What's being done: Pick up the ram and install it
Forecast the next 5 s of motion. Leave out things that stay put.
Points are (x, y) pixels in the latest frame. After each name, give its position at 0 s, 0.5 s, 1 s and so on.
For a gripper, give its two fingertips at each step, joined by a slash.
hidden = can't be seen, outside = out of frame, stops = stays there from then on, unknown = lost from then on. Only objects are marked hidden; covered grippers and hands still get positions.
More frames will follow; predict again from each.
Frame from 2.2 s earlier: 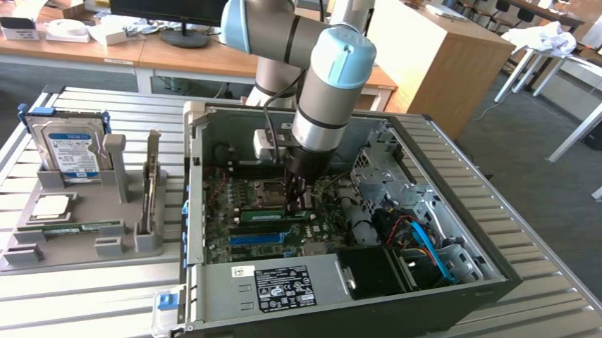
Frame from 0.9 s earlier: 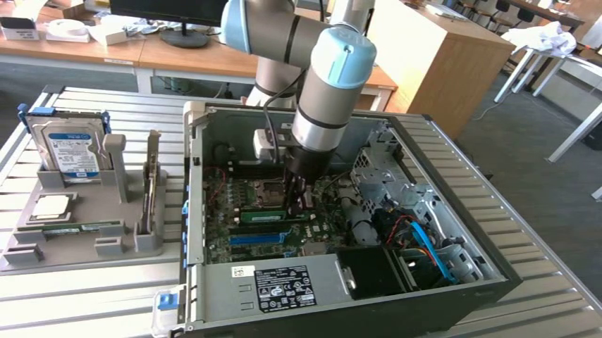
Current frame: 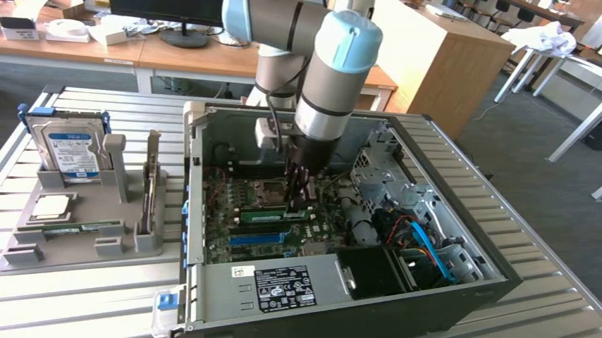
gripper: (289, 203)/(291, 212) (291, 196)/(293, 206) (293, 189)/(296, 198) (295, 183)/(298, 192) (297, 176)/(300, 185) (299, 170)/(302, 179) (301, 164)/(304, 173) (302, 160)/(305, 169) stops

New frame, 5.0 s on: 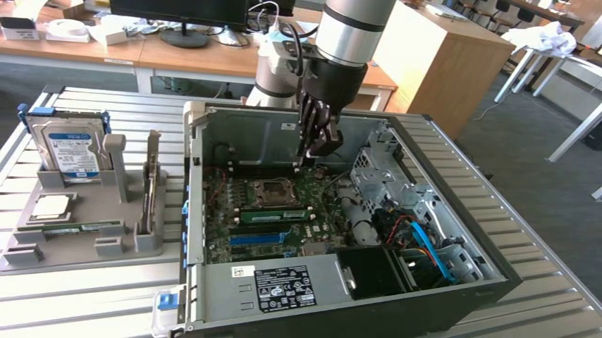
gripper: (303, 157)/(306, 166) (303, 157)/(306, 165) (304, 161)/(304, 161) (304, 161)/(304, 161) (304, 161)/(304, 161) (305, 161)/(305, 161) (309, 161)/(309, 161) (313, 161)/(313, 161) (317, 161)/(317, 161) stops

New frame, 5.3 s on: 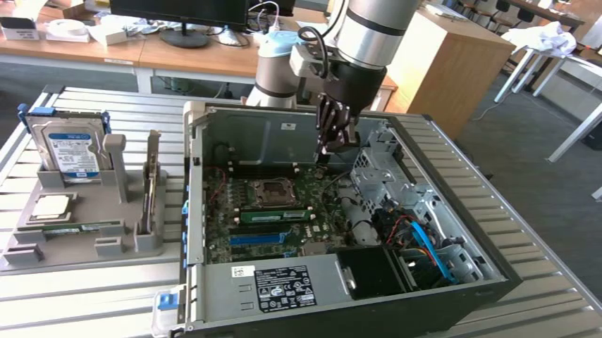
gripper: (321, 161)/(321, 161) (320, 163)/(320, 163) (319, 165)/(319, 165) (319, 167)/(319, 167) (318, 169)/(318, 169) (317, 171)/(317, 171) (316, 174)/(316, 174) (316, 176)/(316, 176) (315, 178)/(315, 178) stops

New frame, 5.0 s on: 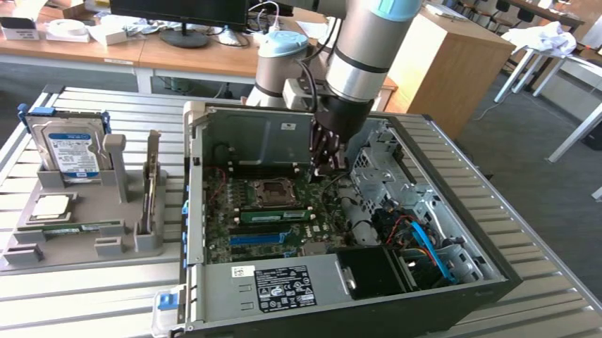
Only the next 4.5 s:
gripper: (314, 182)/(314, 182) (313, 184)/(313, 184) (312, 186)/(312, 186) (312, 188)/(312, 188) (311, 190)/(311, 190) (310, 192)/(310, 192) (310, 194)/(310, 194) (309, 195)/(309, 195) (310, 195)/(310, 195) (315, 195)/(315, 195)

